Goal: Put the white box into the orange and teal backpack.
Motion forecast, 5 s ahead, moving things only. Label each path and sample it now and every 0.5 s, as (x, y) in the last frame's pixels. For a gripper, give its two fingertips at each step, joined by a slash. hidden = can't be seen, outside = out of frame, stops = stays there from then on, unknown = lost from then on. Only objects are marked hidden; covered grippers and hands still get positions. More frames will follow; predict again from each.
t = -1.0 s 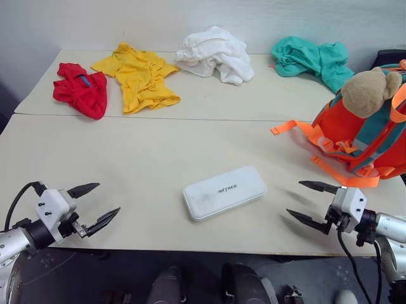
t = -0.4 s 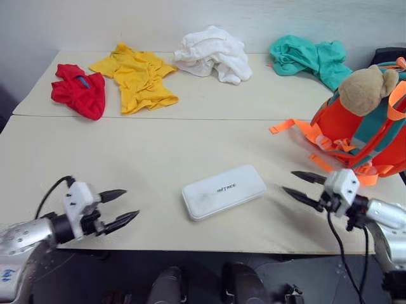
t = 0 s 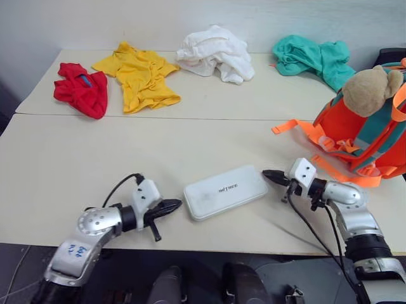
white box: (225, 193) (226, 196) (226, 196) (225, 196) (208, 193) (192, 177) (177, 164) (162, 151) (145, 139) (154, 136) (181, 142)
orange and teal backpack: (371, 125) (375, 128) (375, 128) (377, 129) (376, 128) (376, 129) (368, 125) (360, 121) (315, 129) (268, 148) (274, 146)
tan plush bear keychain: (369, 91) (373, 94) (373, 94) (376, 95) (374, 94) (372, 94) (348, 91) (323, 87) (265, 111) (243, 156) (247, 151)
left gripper: (181, 201)/(182, 203) (184, 187)/(185, 189) (148, 187)/(155, 194) (192, 191)/(189, 193) (199, 190)/(194, 193) (176, 179)/(173, 183) (163, 171)/(161, 175) (150, 163)/(148, 167) (135, 154)/(134, 158) (140, 154)/(138, 159) (166, 155)/(164, 160)
right gripper: (263, 171)/(262, 173) (266, 191)/(266, 194) (276, 196)/(275, 198) (266, 191)/(266, 194) (269, 194)/(265, 199) (330, 192)/(314, 208) (313, 166)/(306, 176) (296, 139)/(298, 144) (253, 156)/(260, 157) (255, 186)/(261, 182) (255, 183)/(261, 179)

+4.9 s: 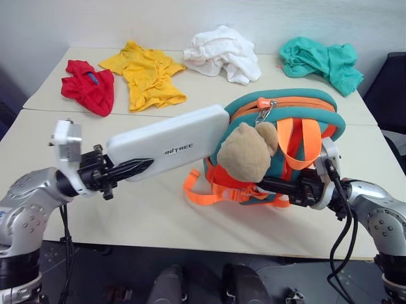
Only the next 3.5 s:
white box: (169, 143) (232, 137) hidden hidden hidden hidden hidden hidden
orange and teal backpack: (273, 146) (278, 146) (272, 146) (277, 144) (278, 141) (273, 139) (260, 136) (268, 139)
tan plush bear keychain: (247, 152) (249, 149) (240, 155) (244, 150) (253, 147) (234, 136) (178, 139) (197, 161)
left gripper: (154, 160)/(151, 163) (214, 136)/(218, 146) (231, 123)/(231, 150) (218, 120)/(216, 161) (246, 131)/(244, 172) (226, 135)/(227, 154) (175, 140)/(175, 150) (193, 163)/(196, 175)
right gripper: (255, 183)/(261, 179) (253, 183)/(260, 179) (251, 185)/(257, 181) (252, 177)/(258, 175) (248, 172)/(255, 170) (245, 166)/(252, 165) (249, 167)/(256, 165) (250, 167)/(256, 166)

